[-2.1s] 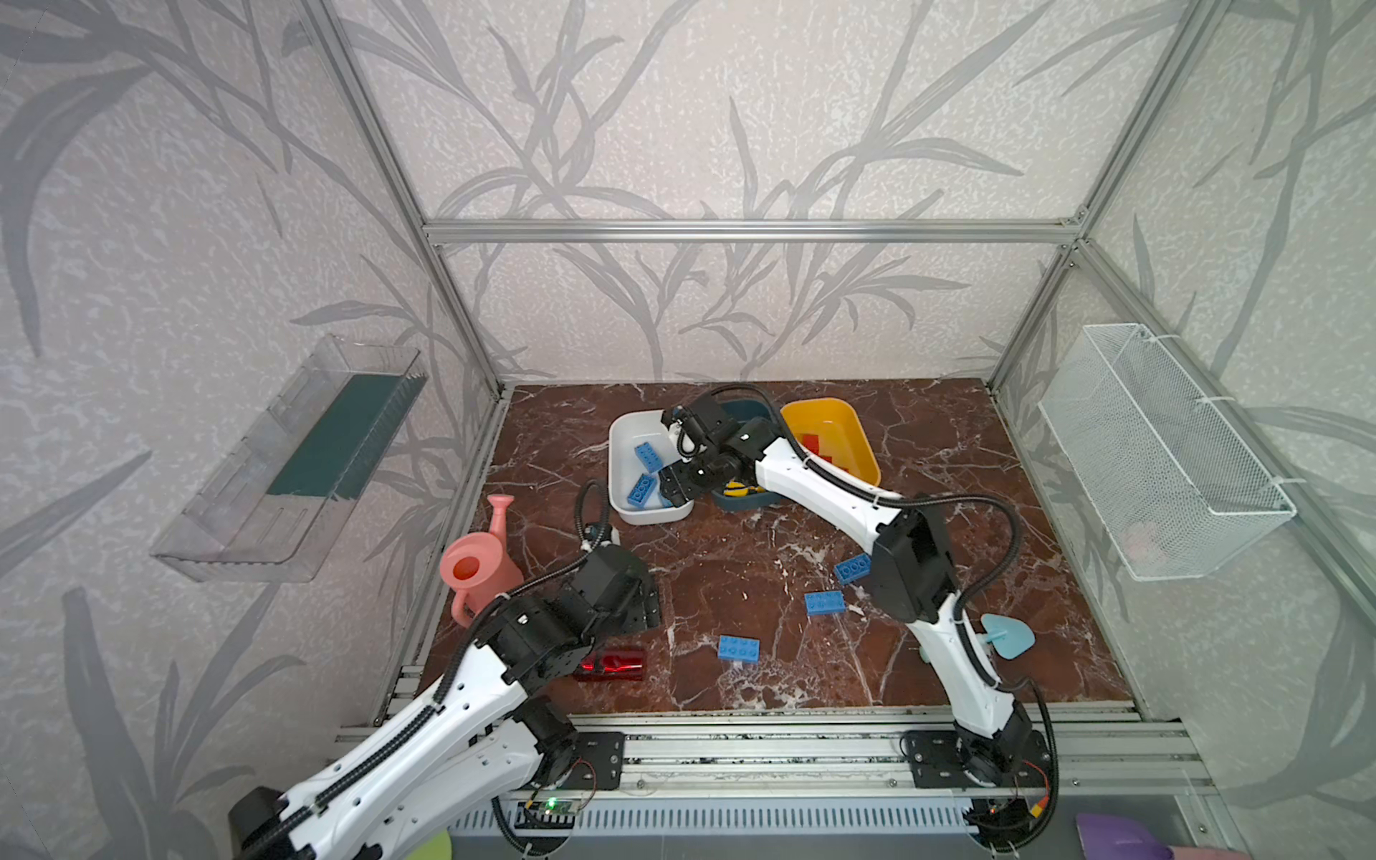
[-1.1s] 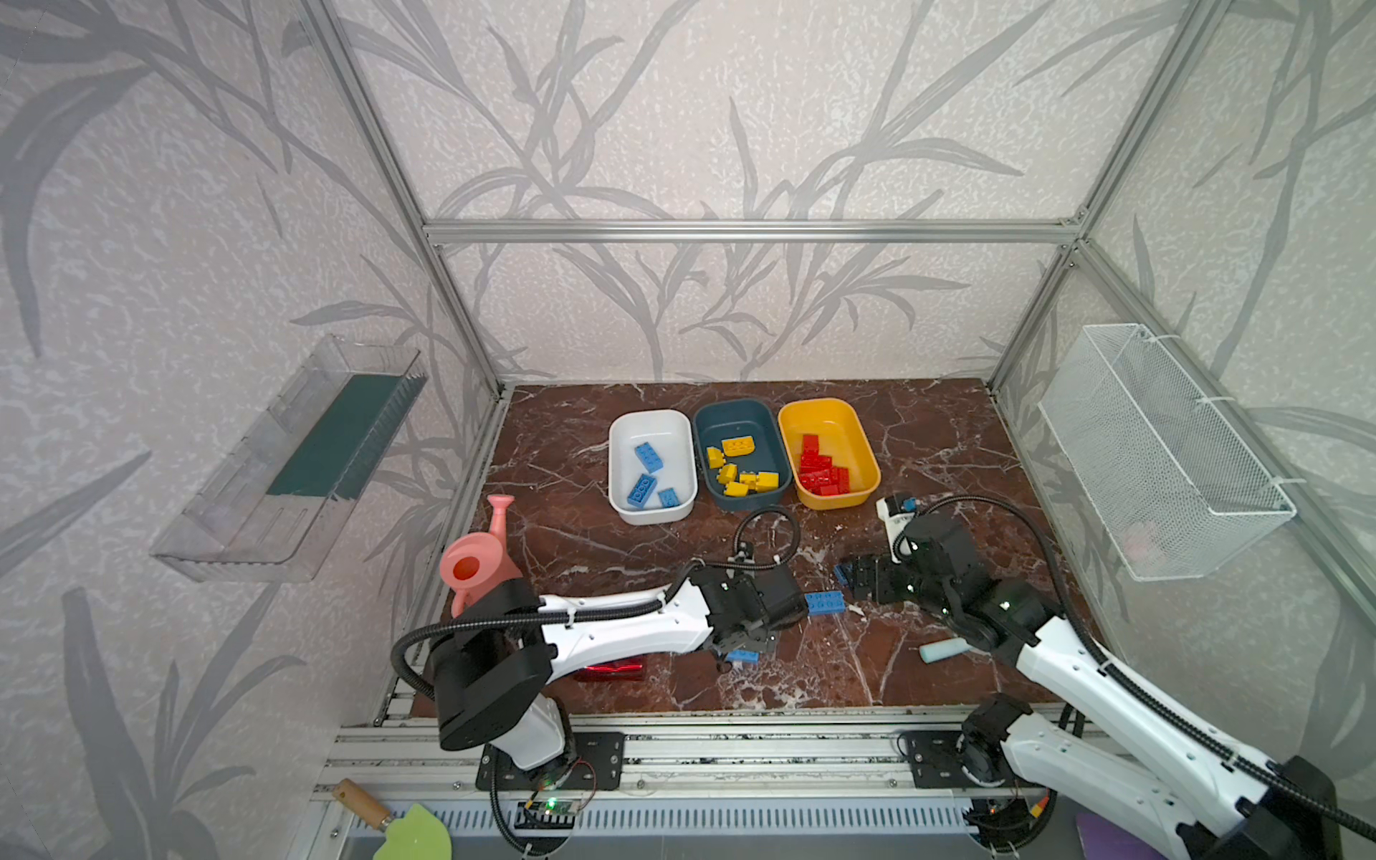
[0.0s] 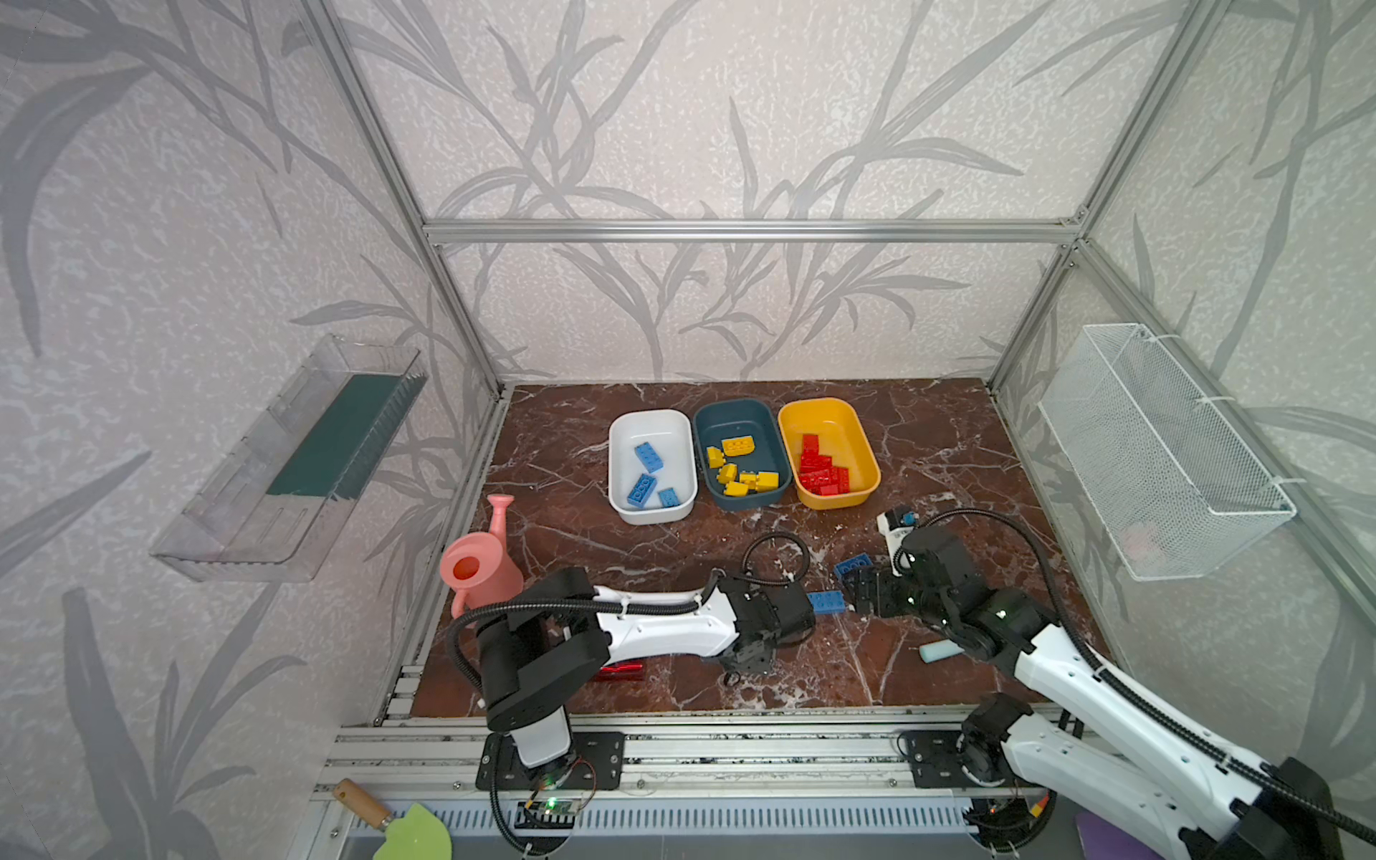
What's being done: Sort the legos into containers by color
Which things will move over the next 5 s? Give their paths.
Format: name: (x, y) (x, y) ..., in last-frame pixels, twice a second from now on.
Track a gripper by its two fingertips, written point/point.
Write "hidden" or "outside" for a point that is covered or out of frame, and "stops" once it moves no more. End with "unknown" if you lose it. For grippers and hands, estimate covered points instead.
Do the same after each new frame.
left gripper: (737, 658)/(742, 636) (737, 626)/(744, 604) (669, 529)/(679, 509) (649, 485)/(668, 476) (646, 471)/(676, 462) (652, 485)/(666, 462) (649, 534)/(642, 492) (638, 561)/(631, 515) (632, 569)/(626, 522) (611, 589)/(604, 542) (611, 596)/(604, 548)
right gripper: (851, 611)/(845, 574) (851, 615)/(845, 578) (842, 620)/(838, 584) (834, 625)/(830, 588) (828, 628)/(823, 590) (819, 629)/(814, 591) (812, 625)/(808, 593) (805, 619)/(801, 594) (785, 604)/(780, 580) (709, 550)/(701, 527) (656, 520)/(647, 499)

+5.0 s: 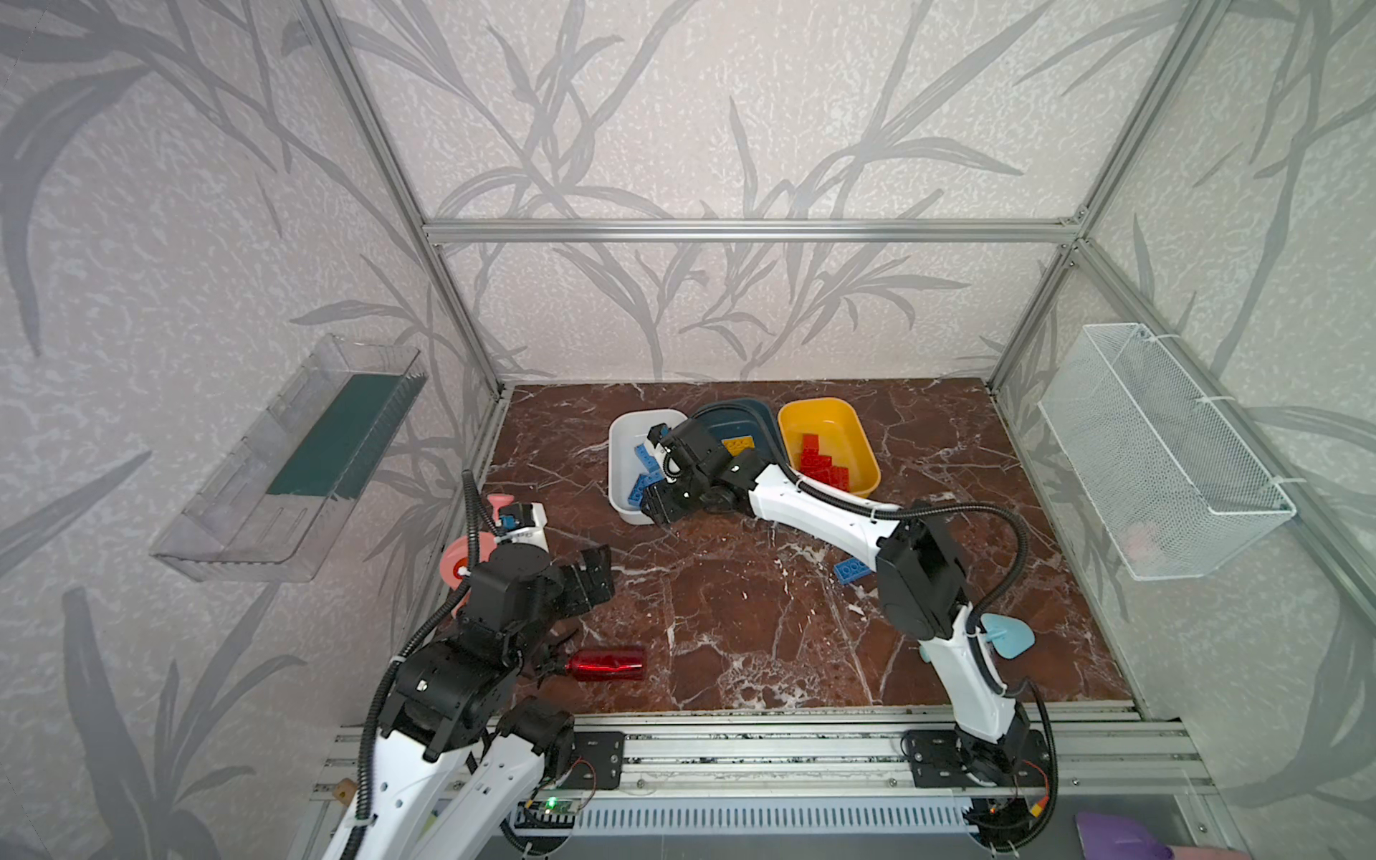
blue lego brick: (854, 568) (854, 568) (854, 568) (854, 568) (854, 568) (854, 568) (856, 568) hidden hidden (653, 491) (647, 487)
left gripper: (611, 596)/(604, 548) (613, 596)/(611, 548) (676, 596)/(678, 551) (750, 590)/(759, 551) (819, 585)/(831, 552) (847, 585)/(850, 557) (847, 579)/(845, 557) (821, 580)/(828, 559) (724, 532)/(736, 517) (648, 495)/(665, 485) (643, 489)/(664, 478)
right gripper: (656, 520)/(647, 499) (651, 512)/(639, 479) (736, 482)/(730, 447) (833, 476)/(836, 438) (906, 495)/(920, 456) (912, 497)/(929, 458) (910, 496)/(928, 457) (907, 499)/(925, 460) (855, 510)/(846, 477) (817, 517)/(804, 486) (830, 525)/(819, 492)

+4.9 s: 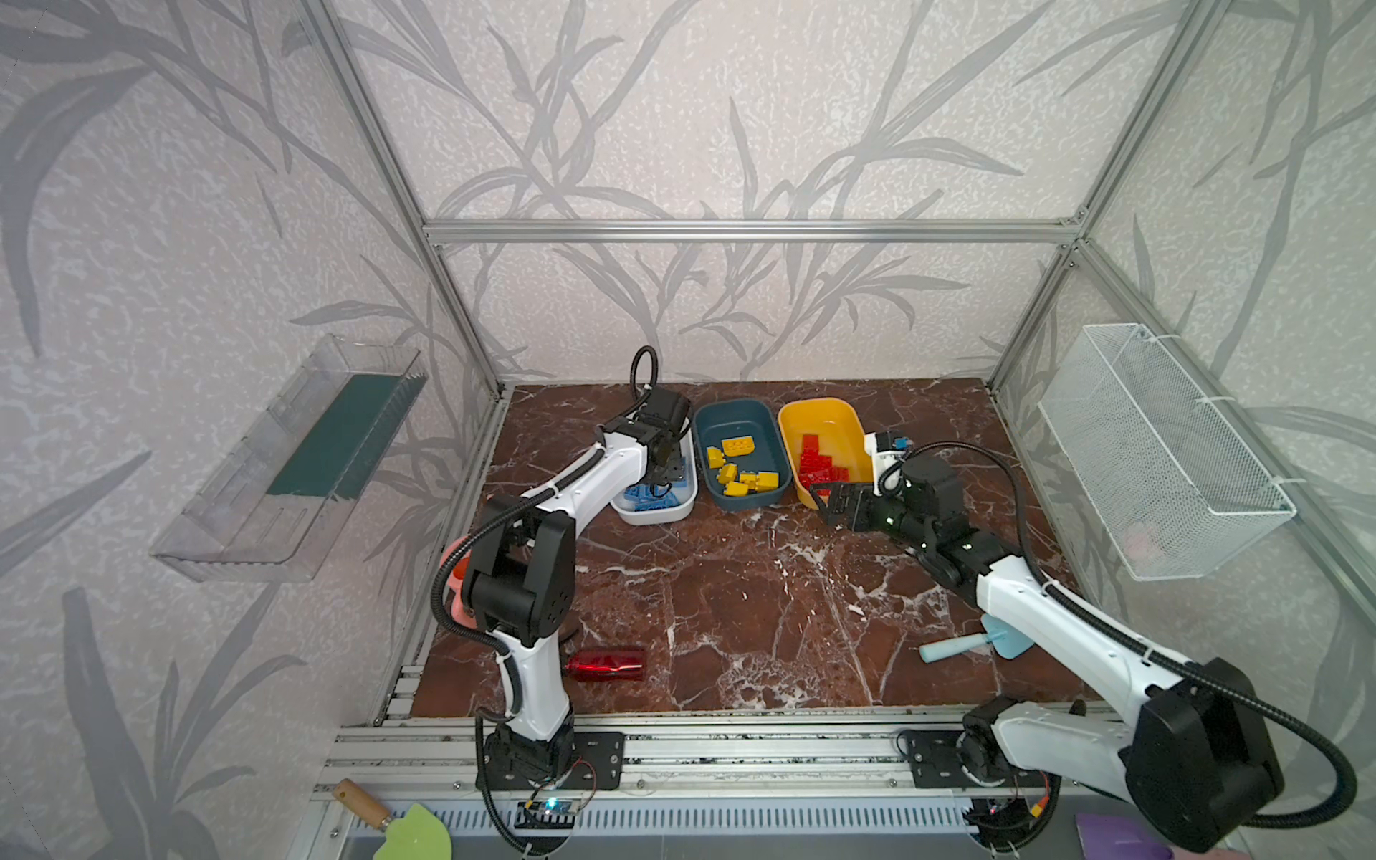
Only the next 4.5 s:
left gripper: (643, 488)/(667, 482) (643, 494)/(651, 462) (606, 549)/(613, 520) (605, 541)/(613, 514) (602, 537)/(609, 509) (598, 535)/(602, 505) (596, 544)/(600, 514) (596, 537)/(598, 507) (596, 522)/(598, 492) (596, 522)/(598, 492)
right gripper: (823, 520)/(811, 488) (858, 542)/(854, 507) (879, 570)/(877, 541) (884, 561)/(882, 534) (884, 550)/(882, 524) (881, 537)/(879, 512) (884, 544)/(881, 518) (886, 550)/(884, 525) (881, 531)/(879, 505) (880, 549)/(877, 523)

